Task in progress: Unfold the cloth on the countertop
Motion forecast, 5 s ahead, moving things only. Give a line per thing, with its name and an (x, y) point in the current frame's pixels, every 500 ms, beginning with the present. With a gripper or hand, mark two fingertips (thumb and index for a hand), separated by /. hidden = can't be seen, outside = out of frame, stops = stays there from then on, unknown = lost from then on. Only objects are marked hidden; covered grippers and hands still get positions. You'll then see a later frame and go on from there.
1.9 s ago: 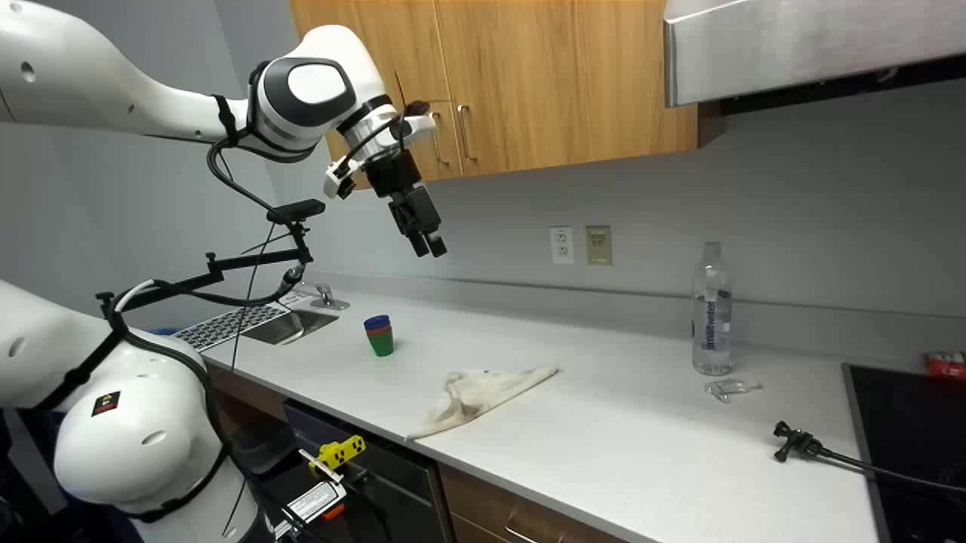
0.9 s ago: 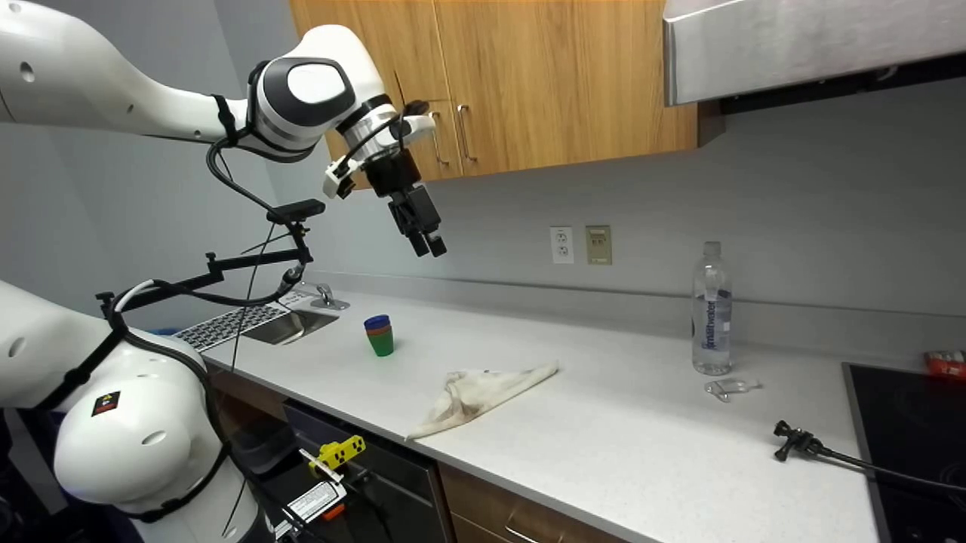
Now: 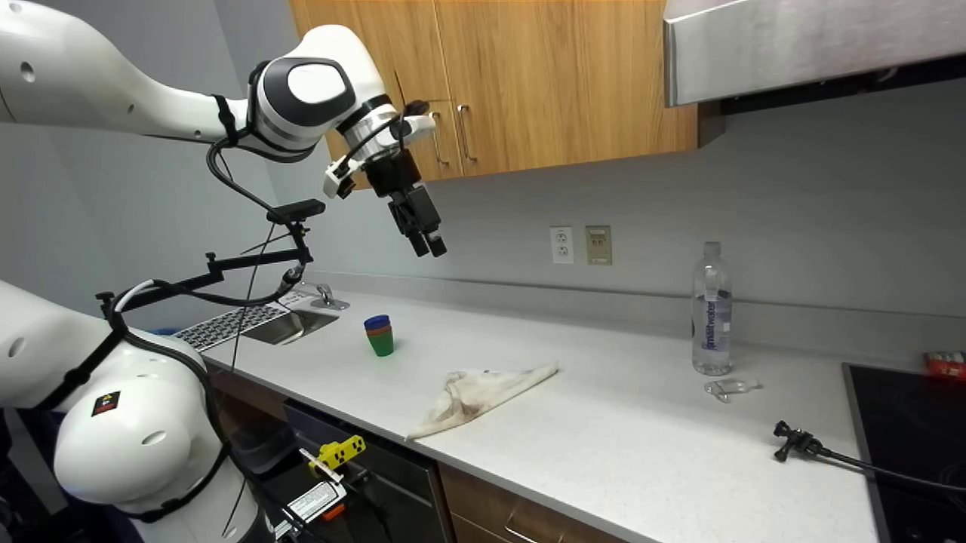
gripper: (441, 253)/(426, 254) (441, 253)/(426, 254) (441, 253)/(426, 254) (440, 256)/(424, 255) (442, 239)/(425, 236) (450, 238)/(432, 234) (447, 275)/(430, 269) (435, 302)/(416, 295) (423, 297)/(402, 291) (440, 320)/(416, 318) (447, 341)/(421, 339)

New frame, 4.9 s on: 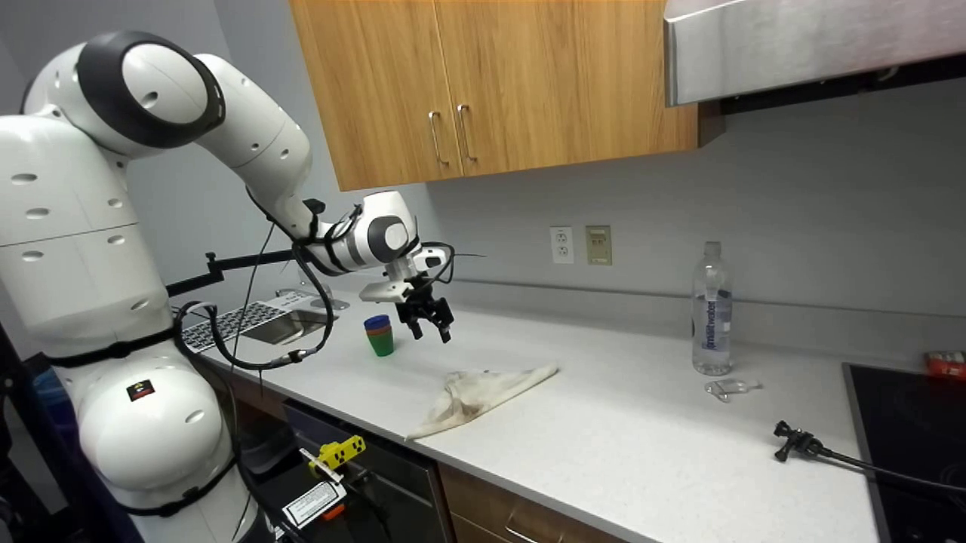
operator's hand: outside (5, 400)/(14, 412) (21, 392)/(24, 410) (38, 384)/(35, 408) (52, 381)/(47, 408) (57, 391)/(60, 413) (61, 400)/(74, 417) (58, 397)/(72, 413) (52, 394)/(66, 409) (45, 394)/(57, 407) (14, 424)/(23, 433)
gripper: (447, 340)/(421, 337) (449, 342)/(423, 340) (452, 356)/(424, 358) (455, 360)/(426, 365) (455, 362)/(427, 366) (458, 369)/(429, 373) (468, 369)/(439, 373) (475, 377)/(450, 381) (466, 376)/(458, 378) (470, 374)/(470, 374) (497, 375)/(496, 375)

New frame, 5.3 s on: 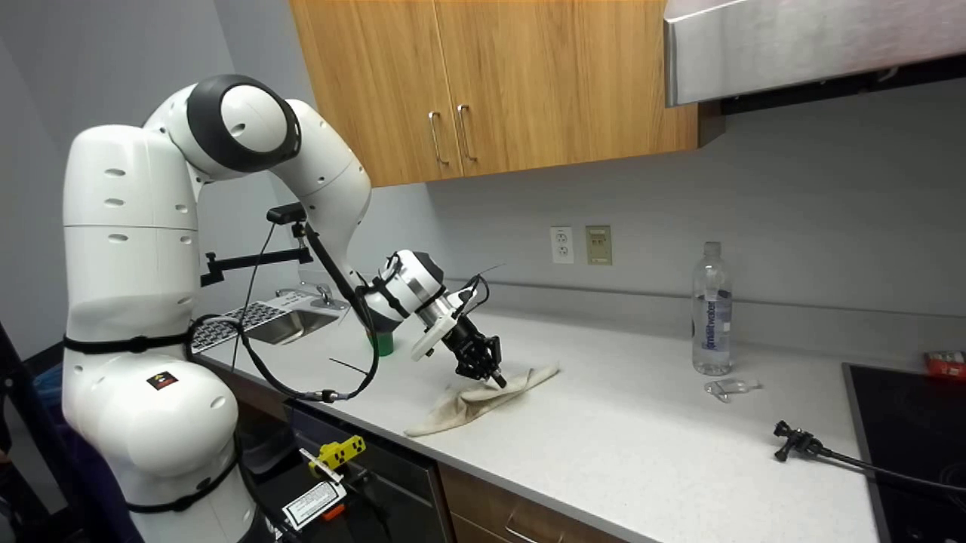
stained white cloth: (481, 400) (487, 405) (497, 419) stops
operator's hand: outside outside (21, 449)/(8, 459) (13, 418)/(6, 437) (14, 406)/(16, 430) (21, 404)/(32, 430) (66, 401)/(65, 425) (76, 414)/(80, 434) (81, 427)/(93, 444) (86, 429)/(98, 447) (82, 422)/(95, 440)
gripper: (504, 385)/(503, 385) (517, 400)/(517, 401) (519, 410)/(511, 418) (507, 388)/(486, 404) (491, 374)/(463, 377) (467, 376)/(448, 369) (459, 368)/(456, 367) (463, 373)/(463, 373) (468, 381)/(468, 381) (472, 379)/(472, 379) (481, 370)/(481, 370)

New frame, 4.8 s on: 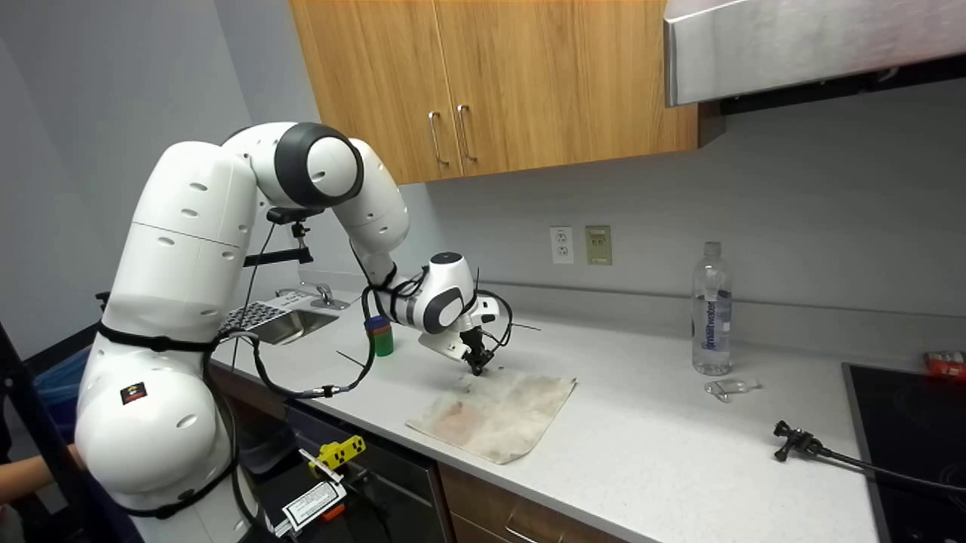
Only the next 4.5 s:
operator's hand: (88, 433)/(100, 451) (73, 406)/(87, 424) outside outside outside outside outside outside outside outside
gripper: (478, 373)/(478, 373) (480, 369)/(480, 369) (473, 365)/(472, 365) (468, 351)/(468, 351) (453, 347)/(453, 347) (447, 331)/(445, 331) (454, 320)/(436, 317) (458, 314)/(430, 310) stops

